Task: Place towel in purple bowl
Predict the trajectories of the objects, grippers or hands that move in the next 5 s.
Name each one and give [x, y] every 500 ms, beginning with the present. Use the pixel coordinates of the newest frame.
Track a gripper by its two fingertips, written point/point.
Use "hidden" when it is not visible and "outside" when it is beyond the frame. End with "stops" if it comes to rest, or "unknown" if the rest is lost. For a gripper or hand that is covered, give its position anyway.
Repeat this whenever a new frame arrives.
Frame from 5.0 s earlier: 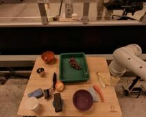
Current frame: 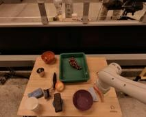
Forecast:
robot's right gripper: [104, 98]/[92, 84] [104, 97]/[91, 83] [103, 96]/[91, 83] [103, 95]/[90, 83] [103, 95]/[90, 83] stops

